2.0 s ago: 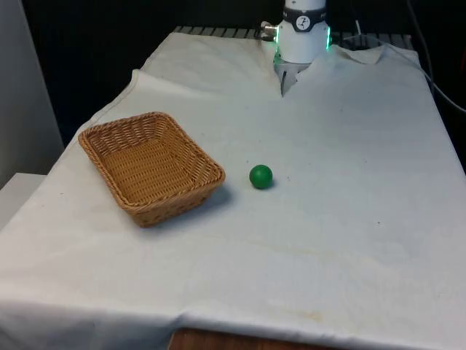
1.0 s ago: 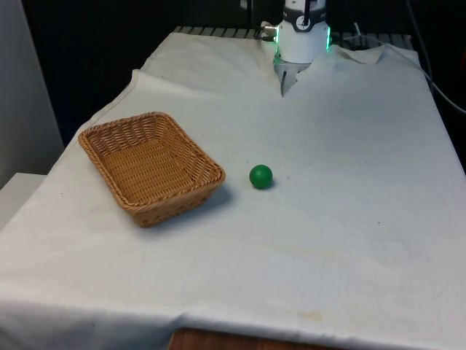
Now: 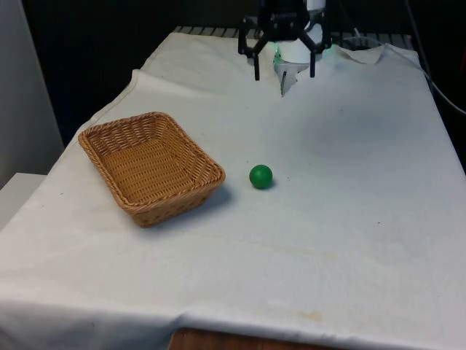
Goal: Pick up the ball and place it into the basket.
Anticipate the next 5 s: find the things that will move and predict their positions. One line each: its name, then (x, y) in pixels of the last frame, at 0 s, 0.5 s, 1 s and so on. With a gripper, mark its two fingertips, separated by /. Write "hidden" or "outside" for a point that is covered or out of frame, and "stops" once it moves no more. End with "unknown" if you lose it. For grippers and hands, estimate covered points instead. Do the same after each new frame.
green ball: (261, 176) (261, 176) (261, 176) (261, 176) (260, 176) (259, 176) (258, 171) (258, 156) (257, 130) (245, 114) (223, 113)
black robot gripper: (257, 79)/(312, 76) (248, 109)/(301, 109) (243, 135)/(295, 138) (240, 159)/(290, 166) (241, 171)/(282, 177) (243, 179)/(274, 185) (243, 177)/(271, 182) (242, 163)/(270, 168) (241, 137)/(270, 140) (230, 122)/(258, 125) (207, 121)/(235, 124)

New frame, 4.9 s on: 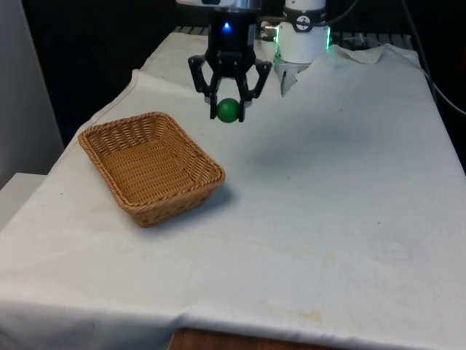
green ball: (228, 110) (201, 125) (180, 143) (179, 163) (177, 165) (172, 158) (166, 151) (162, 145) stops
black robot gripper: (213, 118)/(241, 121) (185, 132)/(213, 136) (165, 149)/(190, 155) (155, 155)/(190, 163) (149, 154)/(194, 165) (155, 137)/(204, 148) (166, 114)/(218, 122) (180, 95)/(234, 100) (203, 94)/(257, 96) (227, 93)/(280, 93) (231, 98)/(283, 99)

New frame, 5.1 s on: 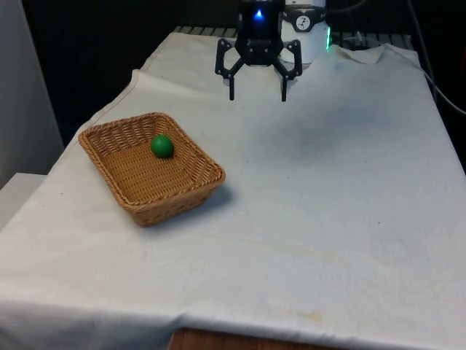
black robot gripper: (232, 99)/(283, 101) (240, 97)/(291, 98) (240, 95)/(289, 97) (235, 87)/(285, 89) (235, 76)/(285, 76) (236, 64)/(287, 64) (240, 47)/(290, 46) (244, 27)/(295, 24) (247, 10)/(298, 8) (248, 2)/(299, 1) outside

